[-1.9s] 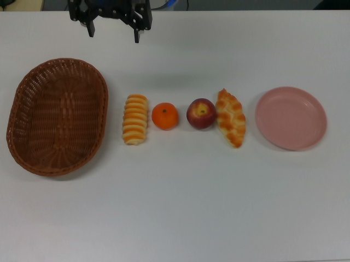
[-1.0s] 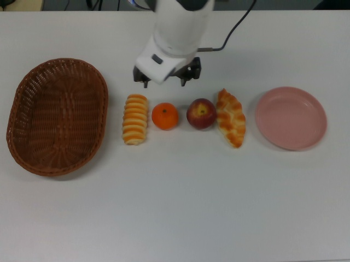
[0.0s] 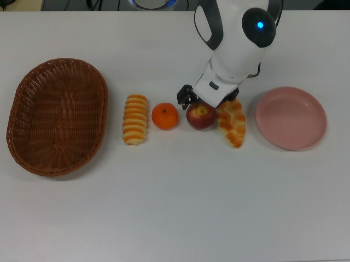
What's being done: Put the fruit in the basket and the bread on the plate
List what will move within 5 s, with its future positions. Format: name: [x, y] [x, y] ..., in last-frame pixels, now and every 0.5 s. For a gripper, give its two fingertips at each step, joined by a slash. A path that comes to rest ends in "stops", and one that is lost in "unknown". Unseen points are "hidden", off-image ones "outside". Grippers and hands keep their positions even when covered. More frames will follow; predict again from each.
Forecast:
red apple: [202, 114] [199, 115] [180, 105] [46, 97] [55, 121] [62, 125] [66, 128] stops
gripper: [185, 108]/[215, 106] [184, 113]/[211, 113] [165, 101]/[196, 106] [33, 89]/[66, 100] [42, 114]/[73, 123] [52, 112]/[86, 120] [103, 94]/[137, 99] [130, 97]/[161, 99] [129, 103]/[154, 105] [135, 106]/[145, 106] [138, 104]/[140, 104]

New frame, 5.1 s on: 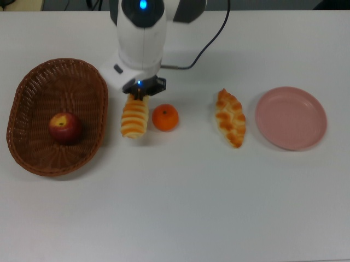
striped bread roll: [135, 113] [205, 92] [275, 93] [289, 106] [294, 104] stops
orange: [165, 117] [165, 117] [165, 117] [165, 117] [165, 117] [165, 117] [165, 117] [165, 117] [162, 118] [157, 119] [117, 106]
gripper: [137, 99]/[140, 99] [198, 76]/[201, 76] [269, 79]/[271, 78] [284, 94]/[286, 93] [294, 87]/[305, 84] [250, 87]/[278, 83] [187, 98]/[218, 101] [152, 109]/[183, 110] [150, 117]/[178, 117] [147, 119]/[172, 120] [99, 103]/[128, 108]

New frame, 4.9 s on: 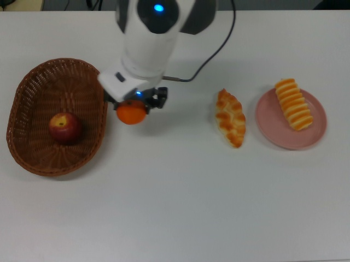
orange: [131, 110] [81, 98] stops
pointed braided bread: [231, 118] [231, 118] [231, 118] [231, 118] [231, 118] [231, 118] [231, 118] [230, 117] [234, 112] [256, 104] [283, 107]
gripper: [116, 107]/[145, 111] [70, 93]/[97, 101] [63, 90]/[93, 99] [103, 93]/[137, 99] [181, 97]/[213, 93] [208, 106]/[237, 98] [224, 103]/[249, 95] [225, 104]/[236, 101] [229, 98]/[231, 97] [251, 81]/[254, 80] [277, 91]/[278, 90]

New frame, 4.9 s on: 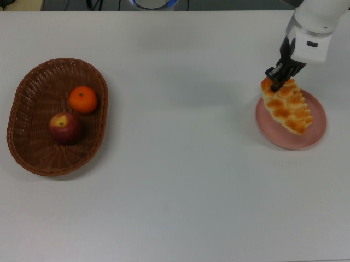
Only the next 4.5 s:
pointed braided bread: [284, 106] [277, 113] [273, 117] stops
gripper: [276, 89]/[277, 89] [264, 103]/[274, 98] [254, 92]/[282, 84] [183, 48]/[222, 51] [97, 27]/[135, 39] [104, 32]/[143, 43] [101, 37]/[140, 48] [97, 38]/[137, 46] stops

